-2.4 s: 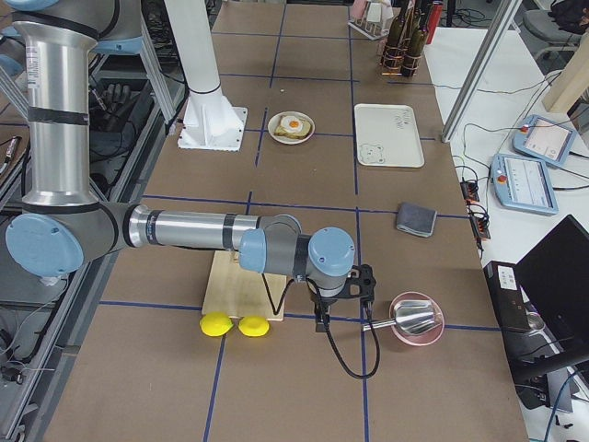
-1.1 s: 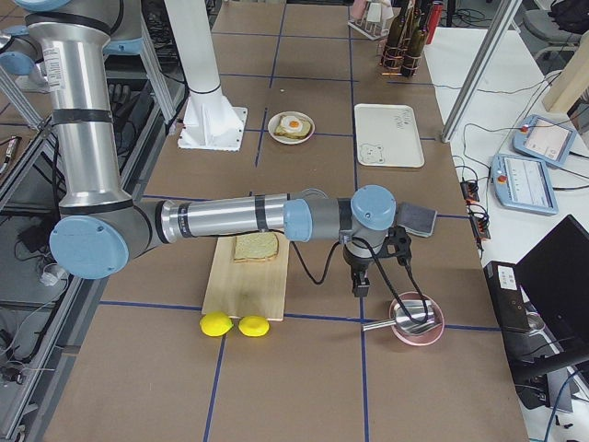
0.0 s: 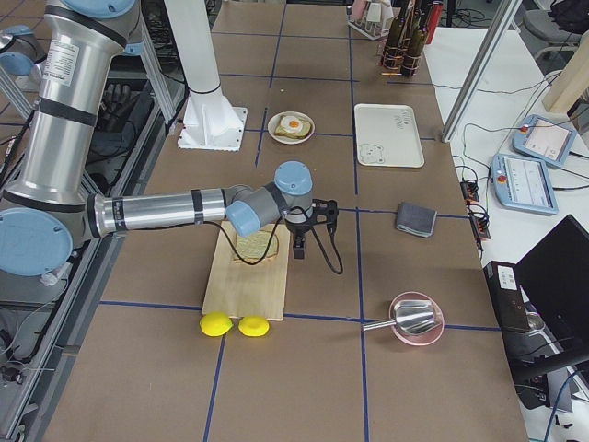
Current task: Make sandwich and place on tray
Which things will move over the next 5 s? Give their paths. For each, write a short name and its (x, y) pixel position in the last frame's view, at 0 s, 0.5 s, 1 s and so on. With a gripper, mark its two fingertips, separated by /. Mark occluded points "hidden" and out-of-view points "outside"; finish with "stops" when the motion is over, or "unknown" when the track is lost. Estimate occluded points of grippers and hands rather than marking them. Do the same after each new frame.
plain bread slice: (256, 246) (256, 246) (256, 246) (256, 246) (256, 246) (256, 247) (255, 247) (255, 248) (267, 221) (284, 184) (301, 147)
robot's right gripper: (303, 229)/(301, 255) (274, 237)/(274, 264) (271, 235)/(269, 261) (269, 239)/(266, 264) (261, 243)/(258, 268) (254, 249)/(252, 269) (255, 253)/(253, 266) (255, 256)/(254, 260) (258, 242)/(258, 245) (276, 201)/(276, 203) (305, 148)/(305, 149)

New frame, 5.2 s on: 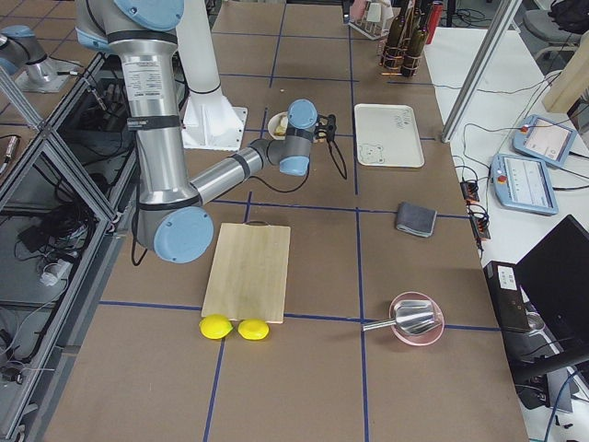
plain bread slice: (307, 134) (301, 131) (295, 129) (294, 127) stops
robot's left gripper: (343, 18)/(344, 23) (343, 18)/(344, 23) (343, 19)/(344, 24) (344, 20)/(345, 26) (344, 27)/(345, 32) (335, 51)/(336, 58) (316, 76)/(318, 83) (302, 93)/(303, 100) (292, 104)/(292, 110) (288, 111)/(288, 116) (288, 114)/(288, 115)
robot's right gripper: (304, 137)/(304, 138) (289, 120)/(289, 121) (286, 123)/(286, 125) (291, 130)/(291, 131) (308, 118)/(303, 136) (323, 134)/(320, 151) (333, 157)/(336, 176) (333, 181)/(337, 202) (332, 188)/(336, 211) stops

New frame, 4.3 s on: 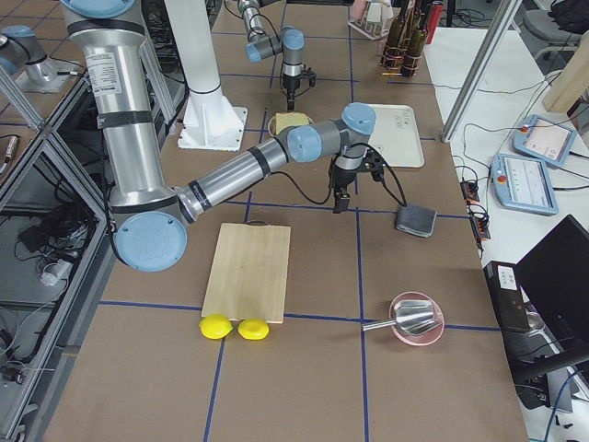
plain bread slice: (291, 125) (291, 125) (294, 122) (307, 115) (335, 115) (363, 114) (388, 115) (390, 124) stops
round white plate: (291, 128) (291, 128) (294, 125) (306, 118) (333, 118) (359, 118) (382, 119) (386, 129) stops
toast with fried egg: hidden hidden hidden hidden hidden hidden (384, 120) (386, 129) stops
robot's left gripper: (288, 110)/(288, 115) (288, 113)/(288, 116) (291, 111)/(291, 111) (300, 102)/(300, 103) (314, 97)/(314, 97) (337, 102)/(338, 102) (361, 110)/(361, 110) (364, 119)/(365, 119) (362, 122)/(363, 122) (352, 111)/(366, 113) (340, 82)/(350, 87)
robot's right gripper: (331, 189)/(336, 212) (332, 188)/(336, 212) (333, 189)/(337, 212) (334, 188)/(338, 212) (334, 188)/(339, 212) (335, 189)/(339, 213) (335, 191)/(340, 215) (335, 191)/(339, 215) (335, 191)/(339, 215) (336, 191)/(339, 215) (335, 200)/(339, 225)

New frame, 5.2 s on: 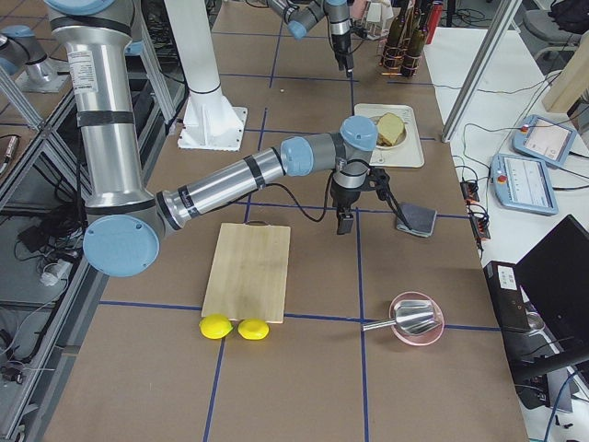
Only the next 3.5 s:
robot's left gripper: (341, 68)/(348, 75) (353, 31)/(353, 42) outside/(351, 10) outside outside stops
robot's right gripper: (336, 210)/(341, 235) (338, 250)/(346, 279) (338, 267)/(346, 299) (339, 271)/(346, 303) (330, 278)/(334, 312) (327, 284)/(329, 318) (323, 297)/(324, 331) (322, 299)/(324, 333)

